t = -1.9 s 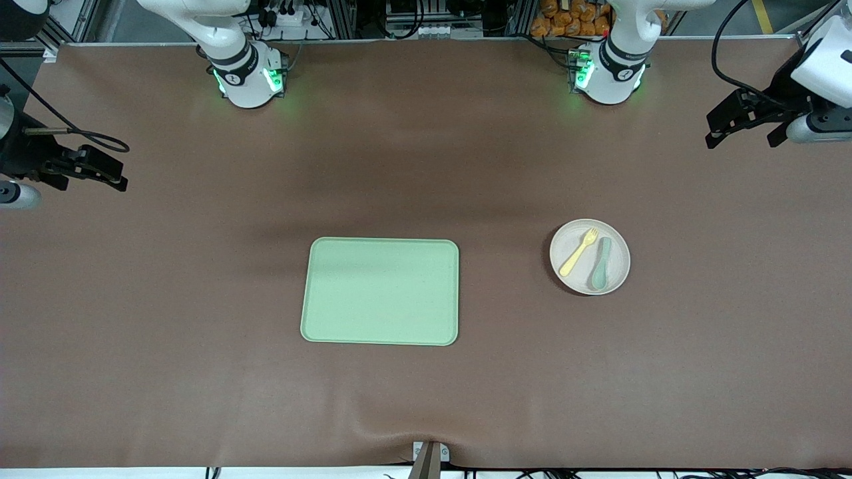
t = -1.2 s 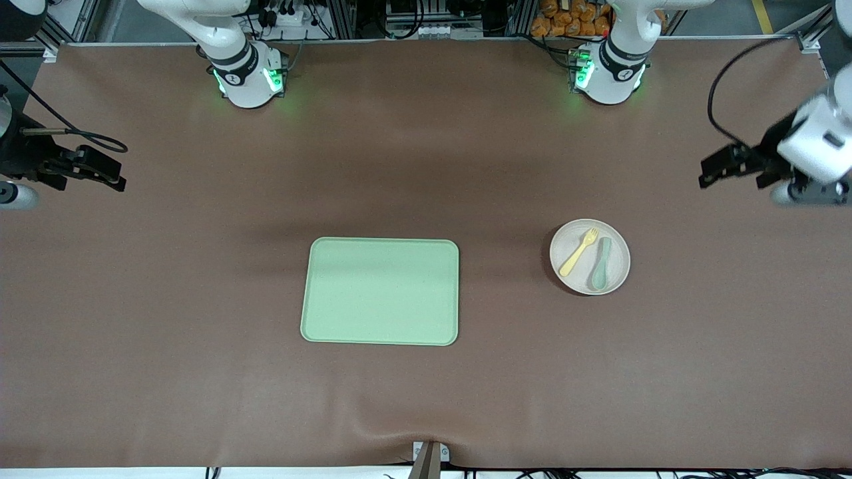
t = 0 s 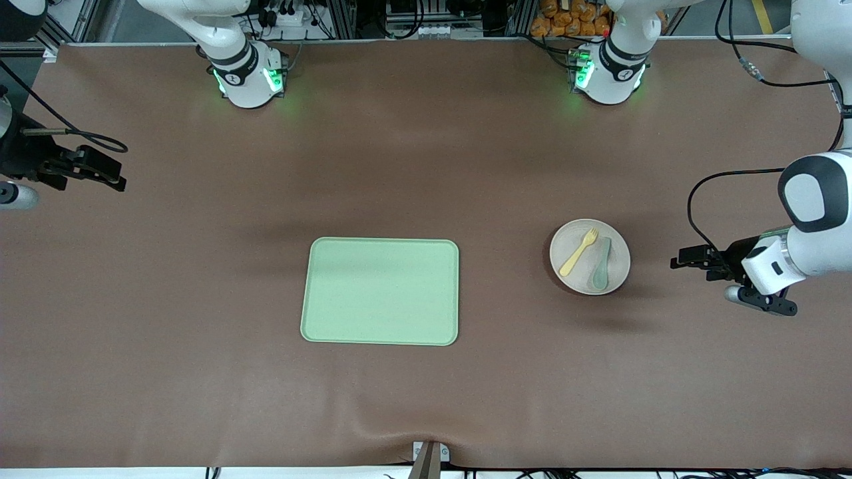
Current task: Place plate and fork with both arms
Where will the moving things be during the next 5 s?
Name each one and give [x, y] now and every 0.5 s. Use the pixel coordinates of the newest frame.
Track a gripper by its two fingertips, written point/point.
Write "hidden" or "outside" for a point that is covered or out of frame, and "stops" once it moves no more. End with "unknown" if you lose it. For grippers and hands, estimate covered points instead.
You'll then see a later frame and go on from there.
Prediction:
round beige plate: [590, 257] [590, 257] [590, 257] [590, 257] [590, 257] [590, 257] [590, 257] [588, 256] [581, 253] [553, 254] [514, 260]
yellow fork: [578, 253] [578, 253] [578, 253] [578, 253] [578, 253] [578, 253] [578, 253] [577, 252] [581, 243] [562, 238] [522, 241]
grey-green spoon: [600, 263] [600, 263] [600, 263] [600, 263] [600, 263] [600, 263] [600, 263] [600, 263] [593, 261] [566, 262] [528, 267]
robot's left gripper: [673, 265]/[706, 275] [664, 263]/[695, 277] [653, 258]/[683, 273] [640, 254]/[667, 270] [638, 257]/[663, 271] [632, 262]/[654, 274] [621, 262]/[637, 271] [616, 262]/[627, 269] [613, 264]/[614, 265] [600, 269]/[601, 269] [581, 271]/[582, 272]

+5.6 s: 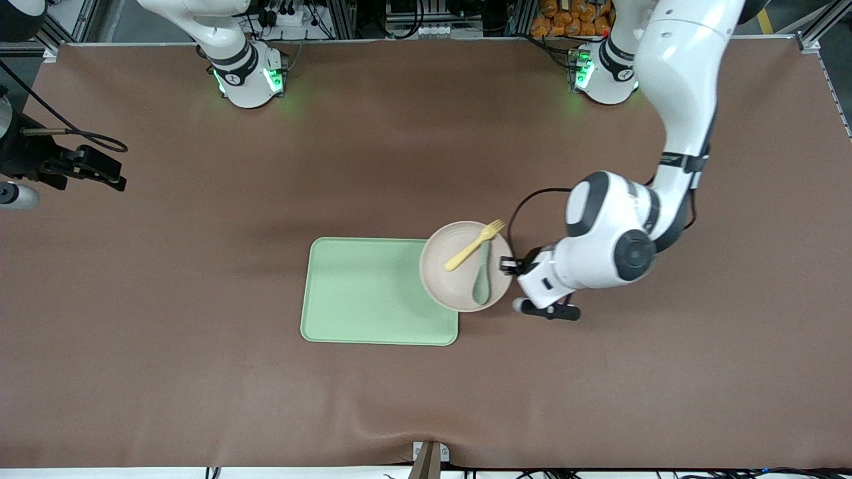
round beige plate: [466, 266] [412, 294] [391, 295] [395, 303] stops
yellow fork: [474, 245] [408, 276] [373, 276] [375, 287] [379, 289] [380, 286] stops
grey-green spoon: [482, 273] [429, 296] [407, 294] [411, 301] [415, 303] [416, 300] stops
robot's left gripper: [504, 271]/[505, 271] [448, 293]/[449, 293] [426, 286]/[428, 285] [429, 291]/[430, 291] [433, 295]/[434, 294] [432, 290]/[433, 290] [432, 285]/[442, 281] [444, 287]/[479, 277] [550, 273]/[596, 264] [653, 236]/[704, 230] [669, 216]/[721, 210]
robot's right gripper: [68, 185]/[122, 185] [68, 185]/[122, 185] [79, 192]/[131, 193] [90, 200]/[141, 199] [115, 203]/[166, 200] [178, 208]/[226, 205] [221, 229]/[267, 228] [258, 264]/[302, 263] [327, 288]/[367, 290] [353, 292]/[383, 295] [369, 284]/[392, 285]

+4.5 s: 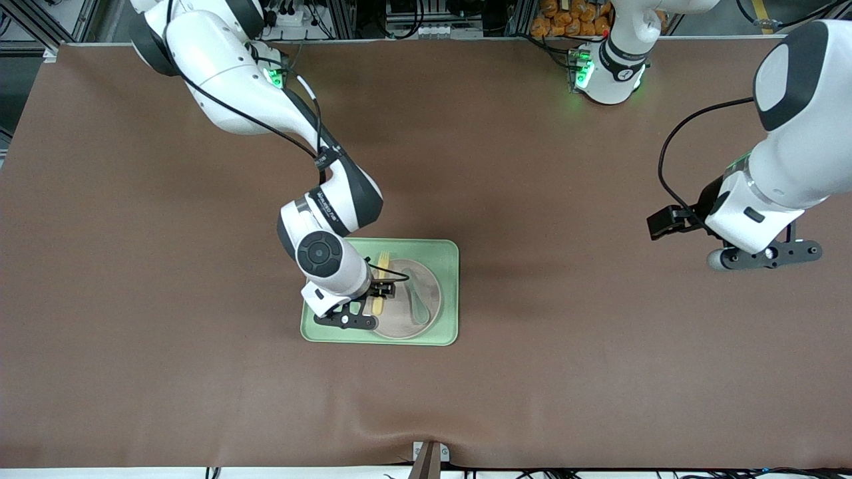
yellow fork: [381, 282] [381, 282] [381, 282] [381, 282] [381, 282] [381, 282] [367, 288] [353, 295] [339, 301] stops
robot's left gripper: [654, 235]/[705, 229] [670, 216]/[722, 209] [674, 213]/[725, 207] [679, 214]/[731, 207] [678, 215]/[729, 208] [676, 218]/[727, 211] [676, 218]/[728, 211] [677, 220]/[728, 212] [679, 222]/[730, 215] stops
robot's right gripper: [353, 292]/[383, 295] [370, 283]/[392, 284] [369, 282]/[388, 283] [371, 283]/[385, 283] [375, 282]/[383, 282] [376, 285]/[382, 285] [356, 296]/[362, 296] [332, 302]/[338, 302] [328, 298]/[344, 298] [266, 299]/[305, 304] [165, 279]/[212, 284]

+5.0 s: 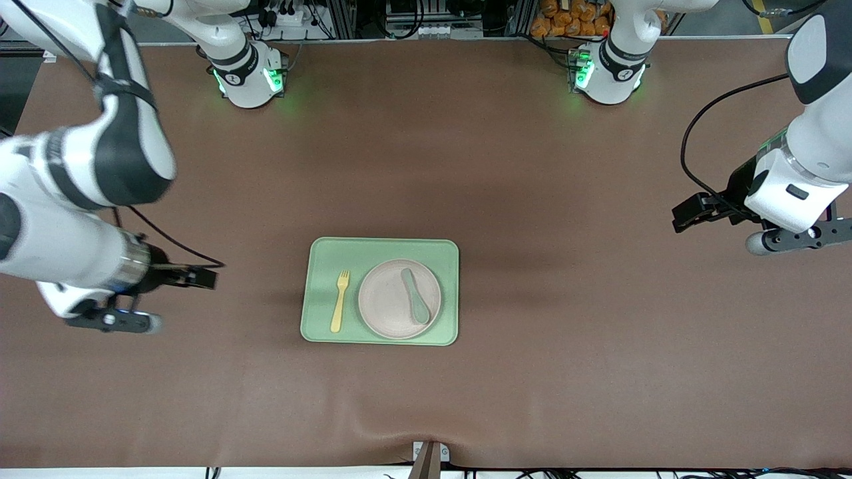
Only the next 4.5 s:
robot's left gripper: [678, 228]/[728, 220] [679, 229]/[729, 220] [683, 230]/[733, 221] [691, 231]/[742, 222] [695, 231]/[745, 221] [695, 230]/[746, 221] [694, 228]/[745, 220] [699, 220]/[753, 217] [697, 207]/[753, 206] [702, 192]/[758, 194]
robot's right gripper: [167, 280]/[213, 284] [117, 229]/[167, 232] [93, 196]/[146, 200] [76, 197]/[129, 202] [73, 193]/[126, 196] [55, 188]/[110, 191] stops

